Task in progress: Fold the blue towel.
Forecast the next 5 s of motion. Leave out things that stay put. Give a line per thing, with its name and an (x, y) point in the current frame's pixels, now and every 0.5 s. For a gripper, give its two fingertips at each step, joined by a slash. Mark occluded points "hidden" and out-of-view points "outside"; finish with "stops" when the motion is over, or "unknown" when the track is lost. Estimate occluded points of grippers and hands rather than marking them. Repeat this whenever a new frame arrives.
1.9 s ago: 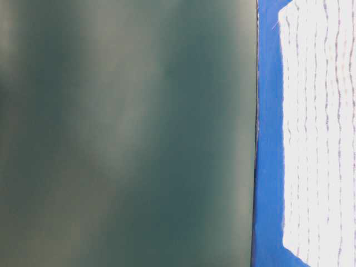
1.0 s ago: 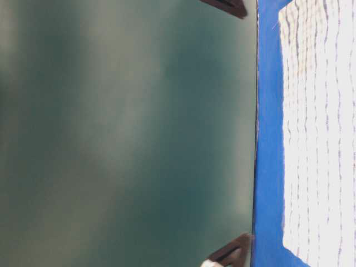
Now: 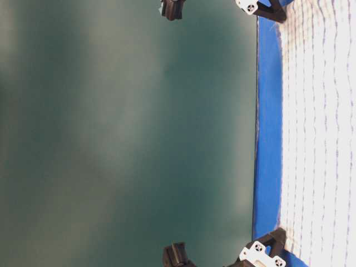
white towel with blue stripes: (320, 132) (308, 131) (308, 132) (316, 133) (322, 130) (328, 130) (333, 132) (337, 133) (337, 133) (337, 133) (329, 133)
left gripper: (283, 230)/(280, 229) (251, 233)/(249, 231) (268, 248)/(265, 246) (275, 265)/(272, 265) outside outside outside outside (326, 266)/(309, 266) (320, 266)/(315, 266) (291, 261)/(287, 260)
right gripper: (283, 21)/(285, 18) (250, 24)/(252, 22) (255, 18)/(258, 16) outside outside outside outside outside outside outside outside

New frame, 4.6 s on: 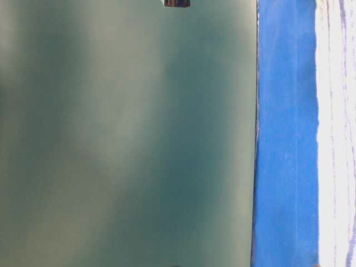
white towel with blue stripes: (337, 133) (327, 133) (286, 133) (255, 134) (262, 139) (264, 120) (270, 92) (275, 31) (295, 54) (314, 78) (314, 86)
left gripper: (319, 266)/(316, 266) (283, 260)/(280, 259) (223, 260)/(219, 258) (183, 263)/(179, 262) (183, 235)/(179, 231) (201, 148)/(195, 142) (214, 75)/(207, 69) (225, 0)/(217, 0) (285, 41)/(277, 38) (345, 82)/(336, 77) (350, 103)/(342, 97)
right gripper: outside outside outside (177, 0)/(180, 0) (181, 30)/(183, 28) (172, 87)/(175, 84) (166, 113)/(168, 110) (177, 72)/(180, 70) (199, 93)/(201, 91) (220, 115)/(222, 112) (224, 118)/(226, 116)

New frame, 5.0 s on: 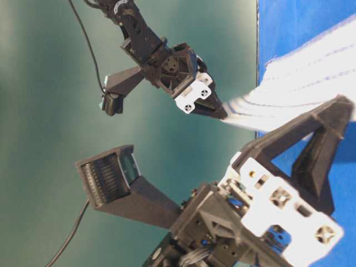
white towel with blue stripes: (314, 86) (318, 93) (318, 93) (318, 93) (318, 93) (318, 93) (318, 93) (316, 94) (308, 95) (303, 95) (301, 94)
left gripper: (350, 103)/(342, 97) (289, 170)/(265, 162) (253, 182)/(236, 176) (217, 194)/(208, 190) (209, 183)/(204, 180) (238, 146)/(235, 144) (260, 139)/(257, 137) (273, 134)/(270, 131) (252, 136)/(249, 133) (242, 136)/(239, 133) (247, 132)/(244, 129)
right gripper: (224, 118)/(226, 116) (219, 101)/(224, 98) (207, 77)/(211, 74) (195, 52)/(199, 50) (203, 48)/(207, 45) (237, 66)/(240, 63) (257, 71)/(259, 69) (268, 76)/(271, 73) (249, 75)/(251, 72) (237, 70)/(240, 67) (237, 58)/(240, 55)

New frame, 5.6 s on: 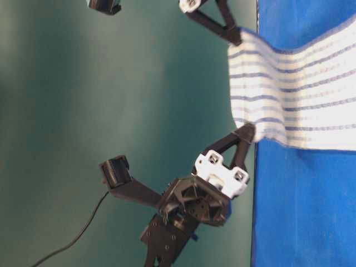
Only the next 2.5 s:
white towel with blue stripes: (299, 92) (315, 83) (327, 83) (330, 88) stops
left gripper: (253, 128)/(249, 125) (297, 131)/(292, 127) (330, 137)/(324, 132) (348, 143)/(330, 140) (275, 176)/(256, 172) outside
right gripper: (238, 45)/(240, 41) (282, 29)/(286, 25) (314, 26)/(319, 21) (322, 32)/(333, 27) (249, 26)/(260, 18) outside

